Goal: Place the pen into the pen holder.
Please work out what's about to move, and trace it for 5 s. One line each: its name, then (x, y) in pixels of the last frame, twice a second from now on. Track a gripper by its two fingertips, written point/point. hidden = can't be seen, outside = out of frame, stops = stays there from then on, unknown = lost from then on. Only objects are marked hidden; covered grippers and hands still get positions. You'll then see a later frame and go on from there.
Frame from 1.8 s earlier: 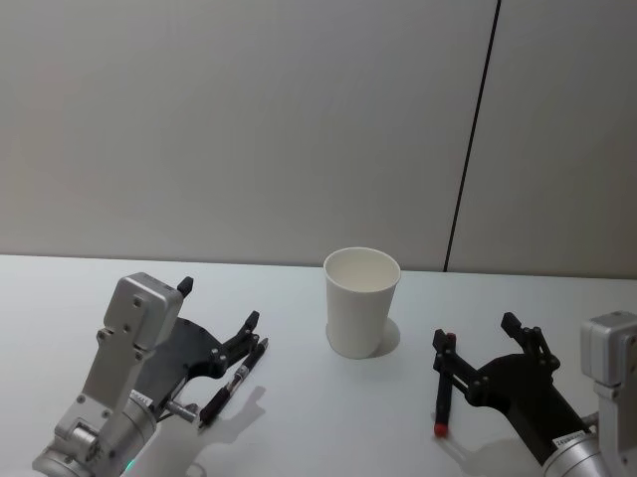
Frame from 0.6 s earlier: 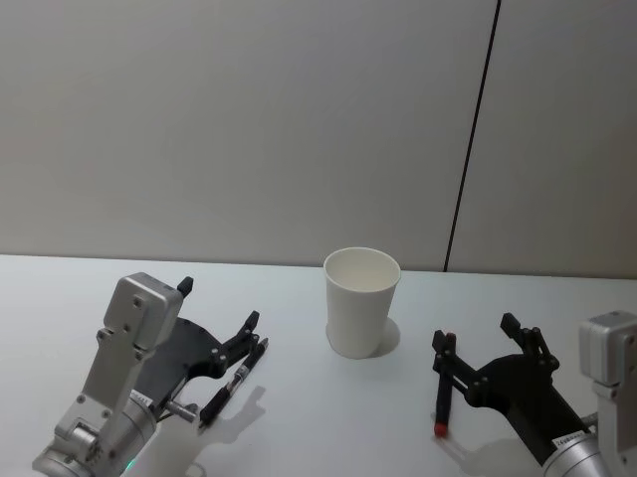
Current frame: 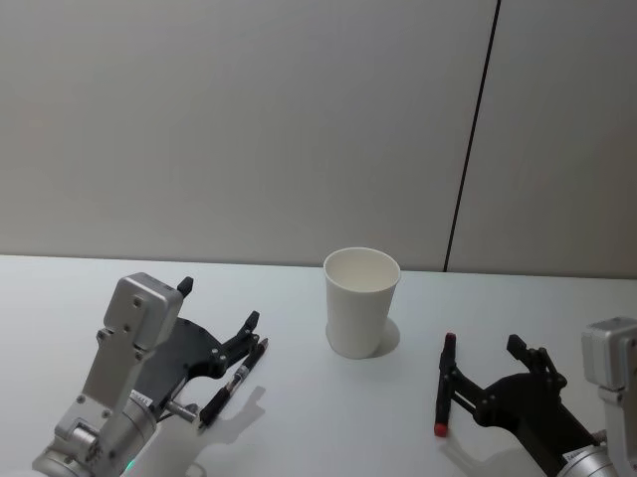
right gripper: (446, 354)/(513, 338) (451, 353)/(517, 340) (436, 350)/(503, 343) (423, 350)/(491, 348) (416, 358)/(483, 357) (408, 367)/(475, 367) (414, 367)/(468, 367) (419, 367)/(463, 367) (422, 366)/(459, 366) (425, 366)/(455, 366) (430, 366)/(449, 366)

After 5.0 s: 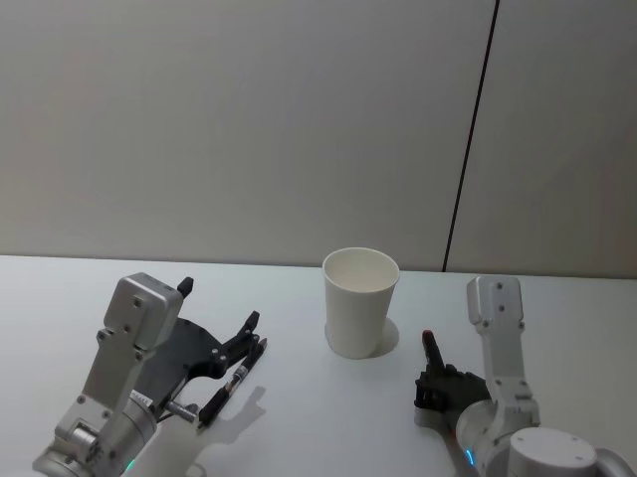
black marker with red ends: (441, 384) (440, 383) (451, 351) (471, 300) (480, 236) (447, 219) (414, 202) (385, 191) (369, 203) (356, 225) (350, 272)
right gripper: (430, 366)/(449, 366) (430, 365)/(448, 365) (440, 333)/(458, 333) (463, 282)/(480, 282) (471, 223)/(490, 221) (438, 207)/(457, 204) (405, 192)/(424, 187) (376, 182)/(394, 175) (361, 194)/(377, 187) (345, 203)/(364, 197) (331, 208)/(368, 199)

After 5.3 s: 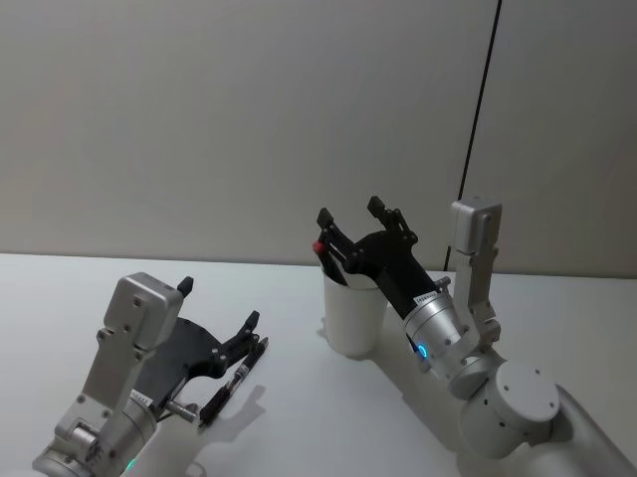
left gripper: (189, 279)/(256, 314) (189, 279)/(256, 314) (189, 279)/(256, 314) (189, 279)/(256, 314) (189, 279)/(256, 314) (189, 279)/(256, 314) (189, 279)/(256, 314) (191, 283)/(258, 317) (193, 313)/(259, 345) (185, 341)/(247, 371) (185, 359)/(244, 388)
right gripper: (323, 211)/(374, 199) (346, 205)/(403, 196) (386, 211)/(442, 206) (399, 235)/(457, 228) (419, 275)/(481, 264) (430, 307)/(496, 293) (439, 333)/(508, 316) stops

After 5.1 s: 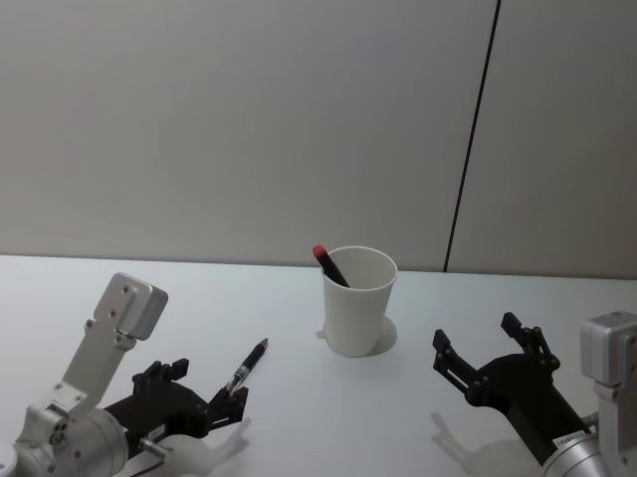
black and silver ballpoint pen: (233, 385) (233, 385) (233, 385) (233, 385) (233, 385) (235, 385) (237, 385) (238, 368) (239, 328) (240, 278) (251, 240)
left gripper: (185, 362)/(244, 391) (193, 368)/(250, 395) (197, 371)/(253, 398) (198, 373)/(254, 400) (203, 376)/(250, 399) (215, 382)/(238, 394) (219, 385)/(232, 392) (219, 371)/(232, 378) (218, 335)/(232, 343) (216, 291)/(232, 300) (224, 258)/(241, 269)

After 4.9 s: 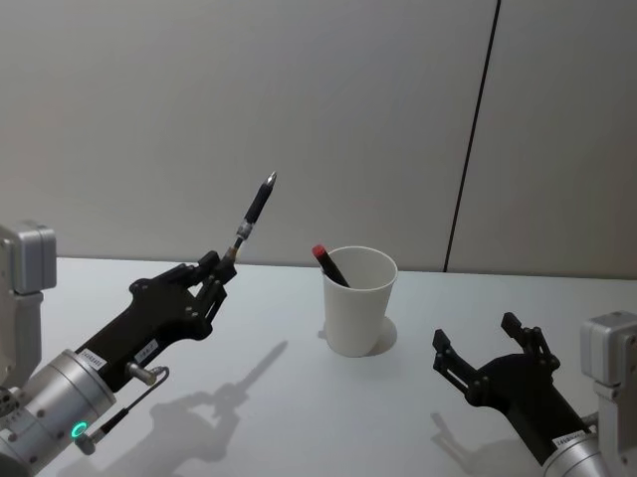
black and silver ballpoint pen: (241, 237) (289, 251) (338, 264) (361, 273) (374, 279) (385, 282) (389, 283) stops
left gripper: (215, 255)/(232, 266) (261, 266)/(276, 279) (307, 277)/(320, 293) (331, 284)/(342, 300) (344, 289)/(355, 305) (354, 291)/(363, 308) (358, 291)/(367, 310) stops
right gripper: (439, 333)/(508, 316) (439, 333)/(508, 316) (439, 333)/(508, 316) (439, 333)/(508, 316) (439, 333)/(508, 316) (439, 333)/(508, 316) (438, 338)/(503, 320) (438, 342)/(493, 327) (439, 337)/(479, 329) (439, 301)/(463, 305) (427, 258)/(434, 263)

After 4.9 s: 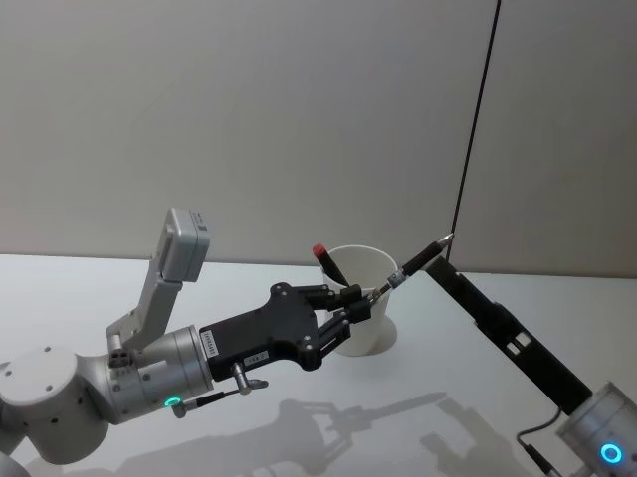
black and silver ballpoint pen: (390, 283) (390, 283) (390, 283) (390, 283) (389, 282) (388, 281) (388, 281) (388, 281) (403, 271) (430, 239) (444, 213)
left gripper: (359, 291)/(369, 310) (359, 291)/(369, 310) (359, 291)/(369, 310) (359, 291)/(369, 310) (359, 291)/(369, 310) (359, 291)/(370, 310) (357, 287)/(373, 315) (351, 279)/(381, 325) stops
right gripper: (430, 261)/(437, 265) (417, 246)/(425, 257) (407, 240)/(418, 253) (401, 239)/(413, 252) (405, 243)/(412, 252) (409, 247)/(413, 251) (409, 247)/(413, 251) (409, 247)/(413, 251) (422, 237)/(428, 238) (448, 208)/(456, 204) (461, 185)/(470, 180)

